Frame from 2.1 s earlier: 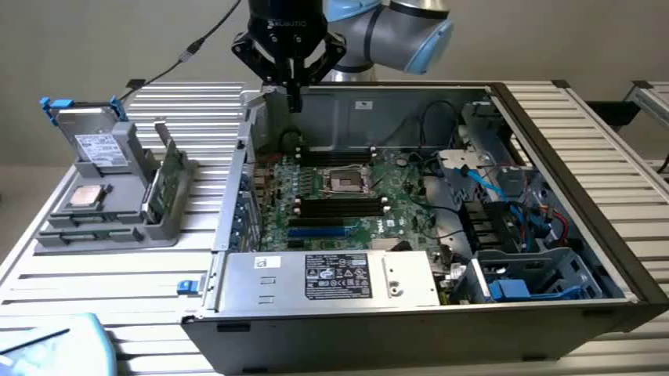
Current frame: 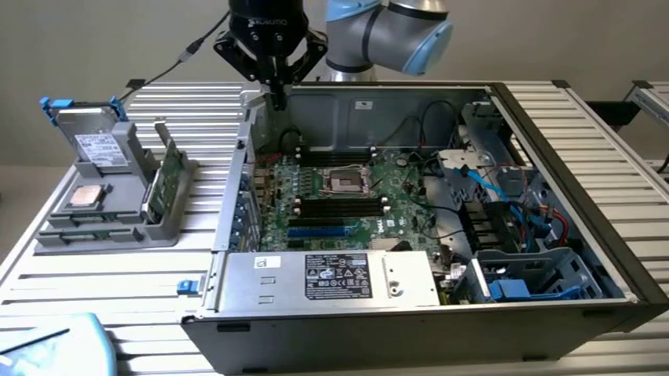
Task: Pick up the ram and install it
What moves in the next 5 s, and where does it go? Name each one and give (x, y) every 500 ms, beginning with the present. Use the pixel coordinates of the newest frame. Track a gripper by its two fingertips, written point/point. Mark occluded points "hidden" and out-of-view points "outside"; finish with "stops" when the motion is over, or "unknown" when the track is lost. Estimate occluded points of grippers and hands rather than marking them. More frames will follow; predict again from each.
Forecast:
gripper: (280, 105)/(280, 105) (266, 104)/(265, 104) (250, 104)/(249, 104) (235, 105)/(235, 105) (220, 105)/(219, 104) (209, 105)/(208, 105) (197, 106)/(196, 106) (185, 107)/(184, 107) (173, 108)/(173, 108) (164, 109)/(163, 108) (154, 110)/(153, 110)

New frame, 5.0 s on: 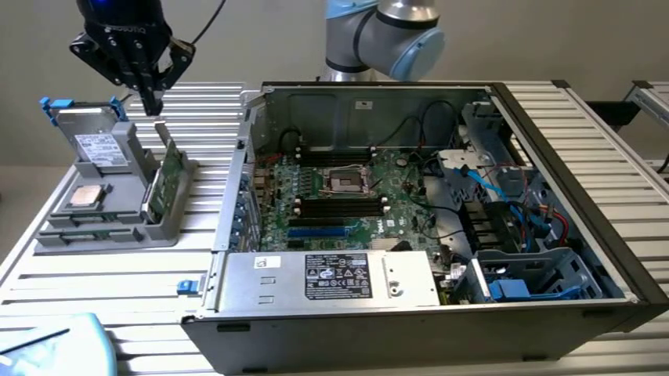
gripper: (154, 110)/(153, 110) (143, 111)/(143, 111) (136, 112)/(136, 112) (133, 113)/(133, 113) (123, 114)/(123, 114) (112, 115)/(111, 115) (100, 116)/(100, 116) (88, 116)/(87, 116) (73, 118)/(72, 118) (61, 121)/(60, 121) (58, 123)/(58, 123)

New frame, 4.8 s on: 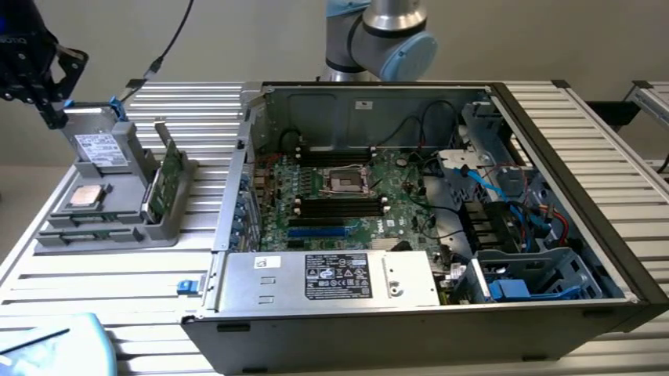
gripper: (59, 122)/(58, 122) (59, 125)/(58, 125) (58, 128)/(57, 128) (57, 130)/(56, 130) (56, 130)/(56, 130) (56, 130)/(56, 130) (56, 130)/(56, 131) (57, 132)/(56, 132) (59, 135)/(58, 135) (61, 138)/(60, 138) (63, 141)/(63, 141)

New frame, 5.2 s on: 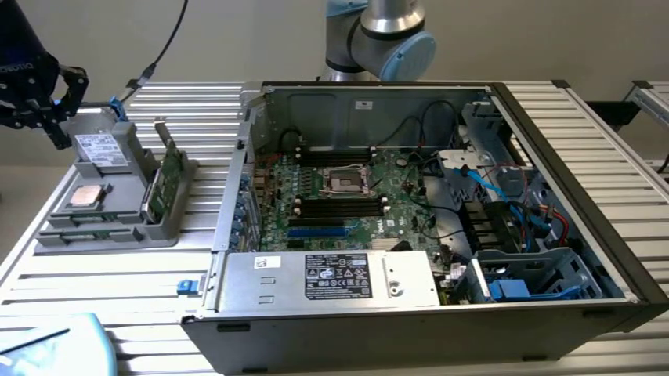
gripper: (64, 143)/(64, 143) (65, 144)/(64, 145) (64, 146)/(64, 146) (63, 146)/(63, 147) (63, 148)/(62, 148) (63, 150)/(63, 150) (64, 151)/(64, 152) (65, 153)/(64, 153) stops

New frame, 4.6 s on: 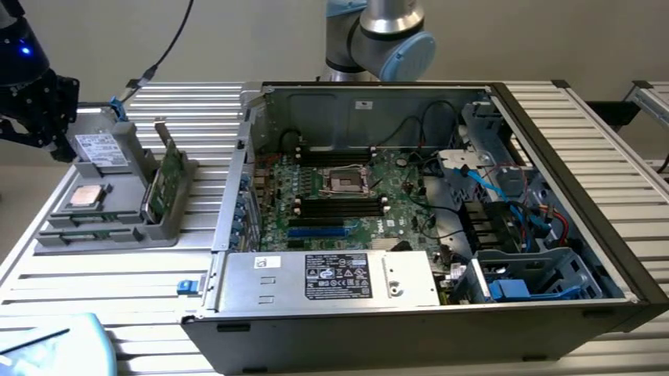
gripper: (65, 157)/(65, 157) (62, 158)/(62, 159) (59, 160)/(59, 160) (55, 160)/(54, 161) (55, 159)/(52, 162) (58, 156)/(49, 166) (60, 162)/(50, 173) (60, 171)/(51, 182) (62, 178)/(53, 188) (64, 184)/(56, 195) (67, 190)/(59, 201)

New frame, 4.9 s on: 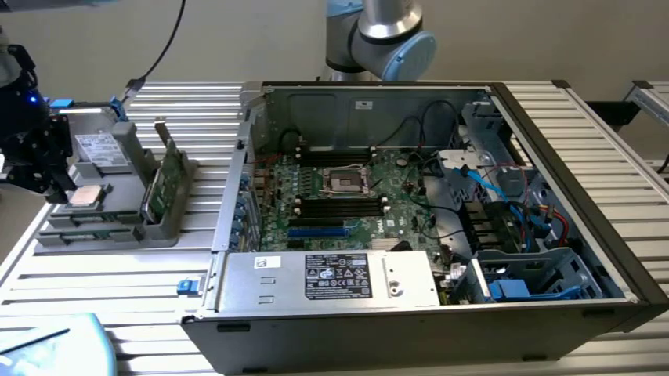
gripper: (66, 189)/(58, 200) (71, 195)/(64, 206) (78, 200)/(72, 211) (82, 204)/(76, 215) (84, 209)/(79, 220) (87, 213)/(82, 224) (89, 217)/(85, 228) (91, 222)/(87, 233) (94, 226)/(90, 237) (96, 230)/(93, 241) (98, 230)/(95, 241)

